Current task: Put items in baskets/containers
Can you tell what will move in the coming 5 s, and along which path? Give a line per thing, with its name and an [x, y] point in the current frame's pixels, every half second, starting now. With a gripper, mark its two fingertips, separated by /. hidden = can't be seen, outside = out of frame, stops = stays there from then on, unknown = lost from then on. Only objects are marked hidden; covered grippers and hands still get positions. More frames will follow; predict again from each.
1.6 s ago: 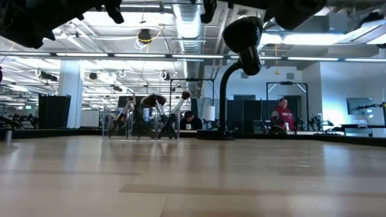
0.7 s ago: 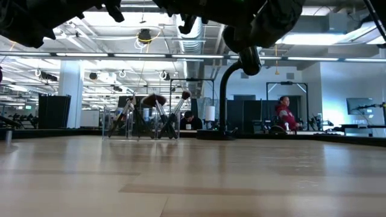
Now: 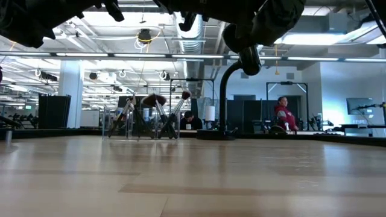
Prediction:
slim black makeup brush: hidden hidden [107, 48] [112, 55] [119, 78] [121, 98] [121, 109] [121, 118] stops
robot's left gripper: outside outside [117, 23]/[117, 23] [112, 34]/[112, 34] [122, 55]/[123, 55] [127, 79]/[128, 79] [132, 90]/[136, 89] [130, 60]/[135, 56] [127, 44]/[131, 40] stops
robot's right gripper: outside [136, 39]/[146, 45] [145, 55]/[160, 58] [146, 55]/[159, 57] [128, 49]/[143, 58] [128, 62]/[143, 71] [129, 63]/[143, 73] [124, 60]/[138, 70] [51, 123]/[75, 125] [8, 136]/[40, 135] outside/[18, 148]

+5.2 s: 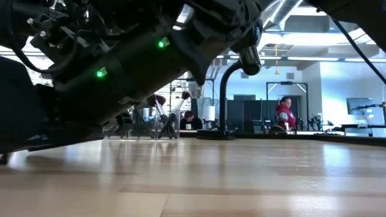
long thin black makeup brush: [2, 159] [43, 151] [43, 151] [43, 151] [43, 151] [42, 151] [112, 85] [200, 7] hidden hidden hidden
robot's left gripper: [127, 45]/[131, 40] [127, 45]/[131, 40] [127, 45]/[131, 40] [128, 44]/[131, 39] [128, 44]/[131, 39] [128, 44]/[131, 39] [130, 42]/[133, 37] [130, 40]/[133, 34] [143, 17]/[141, 8] [143, 5]/outside outside
robot's right gripper: outside/[31, 157] [64, 149]/[84, 142] [108, 67]/[117, 62] [108, 61]/[114, 60] [36, 126]/[49, 125] [56, 170]/[59, 169] [94, 115]/[94, 115] [205, 9]/[205, 9] [202, 27]/[202, 27] outside outside

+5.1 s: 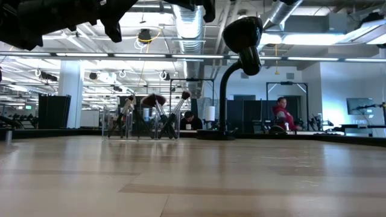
long thin black makeup brush: hidden hidden hidden [158, 42] [155, 49] [142, 68] [126, 82] [118, 105] [118, 112] stops
robot's left gripper: outside outside outside [144, 23]/[144, 22] [149, 32]/[149, 32] [141, 52]/[141, 51] [127, 66]/[127, 66] [122, 84]/[122, 84] [119, 95]/[123, 94] [123, 55]/[126, 52] [101, 42]/[102, 38]
robot's right gripper: outside outside [150, 1]/[152, 3] [165, 51]/[173, 55] [169, 57]/[179, 61] [170, 57]/[179, 61] [169, 56]/[178, 61] [169, 56]/[178, 61] [169, 56]/[178, 61] [174, 1]/[180, 7] [270, 1]/[269, 3]

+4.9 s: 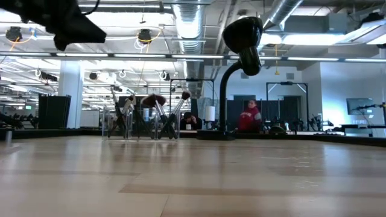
robot's left gripper: [105, 40]/[106, 36] [94, 46]/[94, 41] [90, 32]/[88, 27] [94, 46]/[91, 42] [78, 38]/[70, 33] [85, 59]/[79, 56] stops
robot's right gripper: outside [306, 3]/[304, 5] [304, 27]/[303, 28] [301, 51]/[301, 51] stops

